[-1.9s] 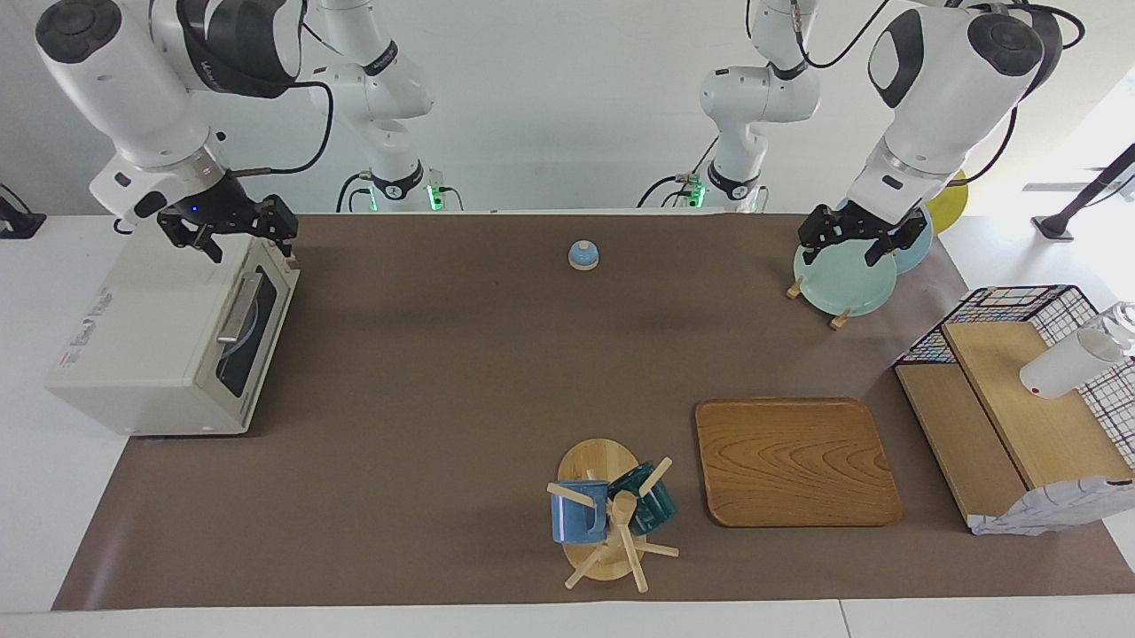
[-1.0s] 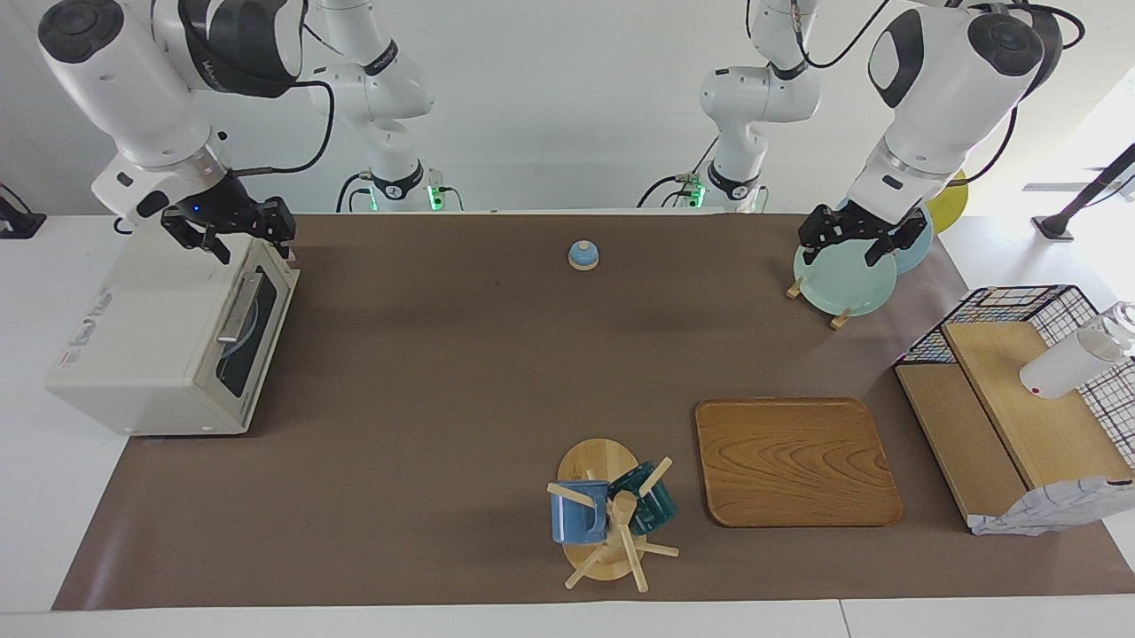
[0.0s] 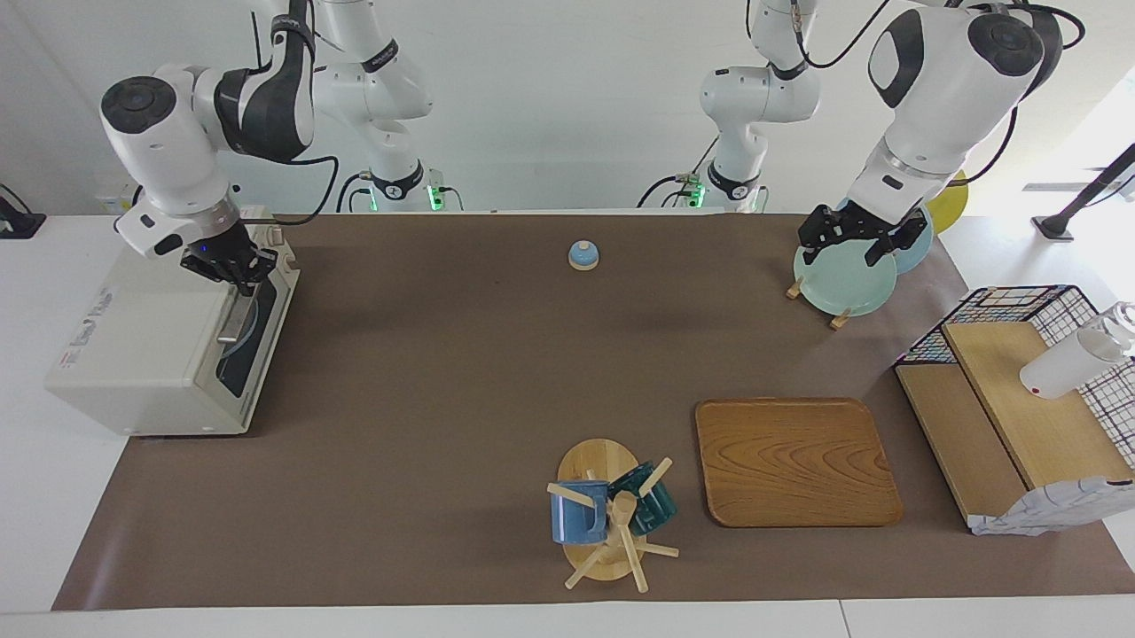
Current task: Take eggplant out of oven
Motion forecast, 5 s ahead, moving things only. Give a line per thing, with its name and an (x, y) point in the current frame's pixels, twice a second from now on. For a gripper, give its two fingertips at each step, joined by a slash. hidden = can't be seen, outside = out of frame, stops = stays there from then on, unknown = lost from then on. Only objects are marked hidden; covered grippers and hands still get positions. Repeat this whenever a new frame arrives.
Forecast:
toaster oven door: (250, 333) (250, 333) (252, 333) (260, 333) (290, 343) (301, 351) (307, 358) stops
light blue plate: hidden hidden hidden (227, 324) (233, 324) (240, 324) (248, 325) (254, 326) (257, 326) (257, 328) (262, 337)
dark purple eggplant: hidden hidden hidden hidden (230, 324) (238, 324) (248, 323) (254, 324) (258, 324) stops
robot's right gripper: (247, 292)/(248, 292) (241, 293)/(242, 293) (243, 298)/(244, 298) (265, 303)/(266, 303) (331, 345)/(332, 345) (350, 359)/(350, 359) (358, 366)/(358, 366) (391, 363)/(392, 363) (309, 329)/(334, 331) (293, 330)/(313, 333) (302, 331)/(303, 331)

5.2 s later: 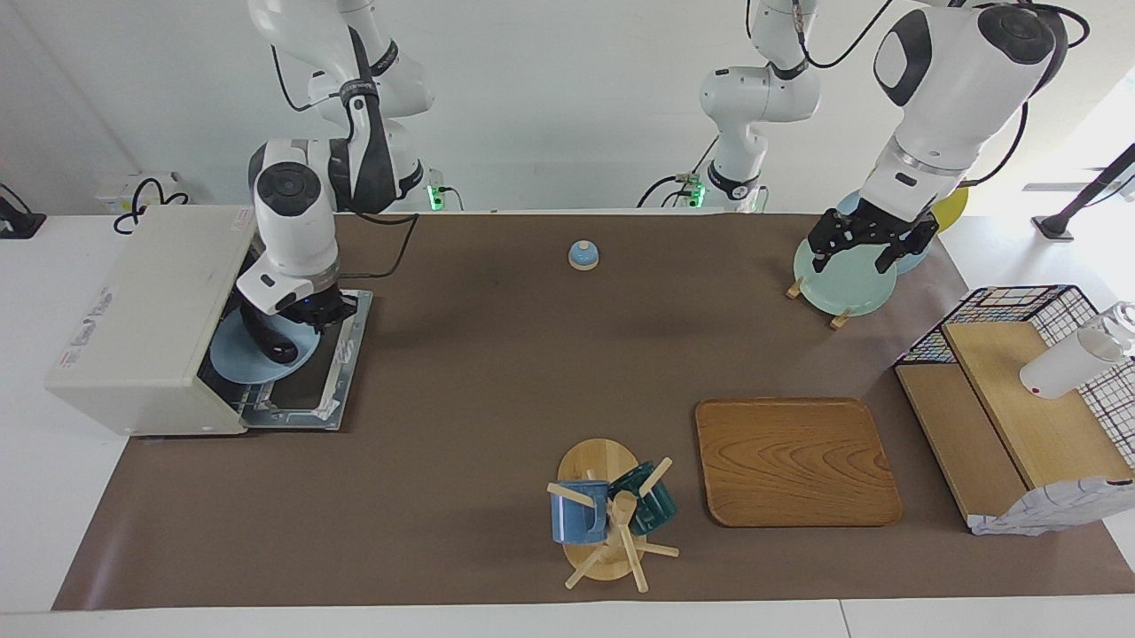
toaster oven door: (309, 360) (309, 360) (309, 360) (309, 360) (309, 360) (309, 360) (309, 360) (309, 360) (301, 352) (263, 336) (250, 333)
light blue plate: (264, 342) (416, 324) (532, 342) (560, 349) stops
dark purple eggplant: (264, 331) (396, 325) (512, 340) (549, 347) (564, 354) stops
robot's left gripper: (822, 267)/(880, 267) (816, 267)/(874, 267) (814, 266)/(872, 267) (811, 266)/(869, 268) (808, 267)/(865, 269) (734, 288)/(790, 291) (606, 316)/(658, 320) (553, 337)/(601, 341) (538, 345)/(584, 350) (537, 351)/(583, 356) (548, 357)/(575, 360)
robot's right gripper: (320, 331)/(321, 331) (467, 319)/(468, 319) (582, 341)/(583, 342) (611, 348)/(613, 349) (555, 345)/(576, 348) (444, 357)/(445, 357) (384, 364)/(384, 364) (364, 364)/(364, 364) (346, 349)/(347, 349) (267, 305)/(268, 305) (253, 260)/(267, 260)

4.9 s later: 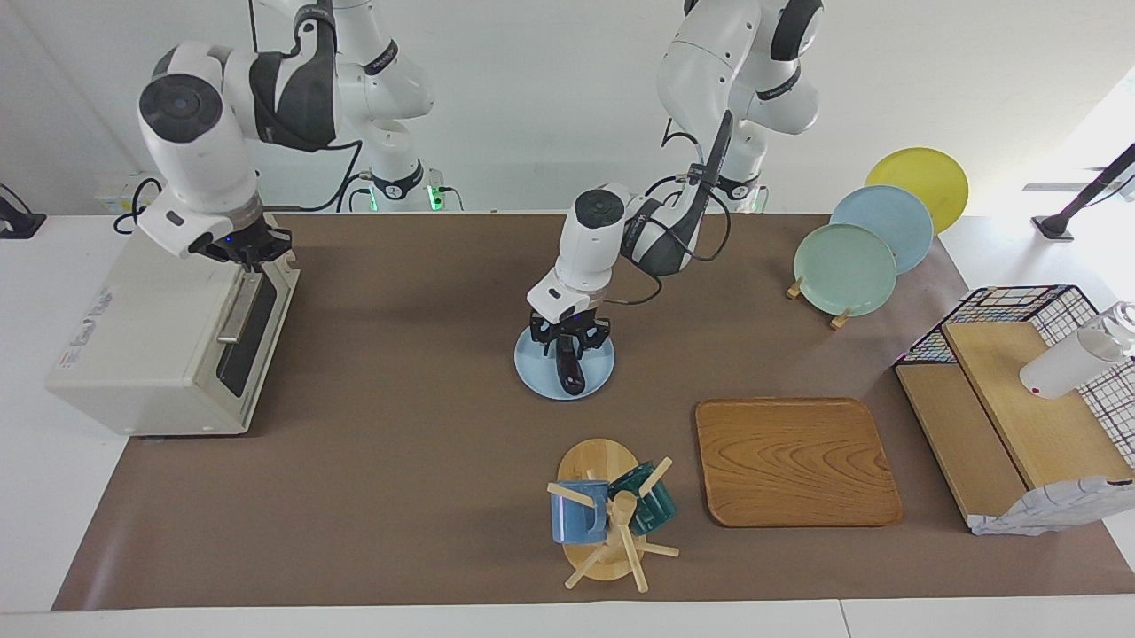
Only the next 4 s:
dark purple eggplant: (567, 358) (601, 366) (648, 377) (775, 424) (796, 466) stops
robot's left gripper: (544, 356)/(579, 359) (557, 361)/(573, 362) (628, 369)/(646, 368) (761, 409)/(779, 408) (782, 457)/(799, 456) (773, 455)/(812, 455) (815, 377)/(870, 376) (830, 258)/(889, 257) (811, 249)/(866, 247)
robot's right gripper: (250, 268)/(256, 267) (268, 260)/(288, 258) (249, 261)/(303, 257) (243, 254)/(306, 250) (229, 245)/(292, 242) stops

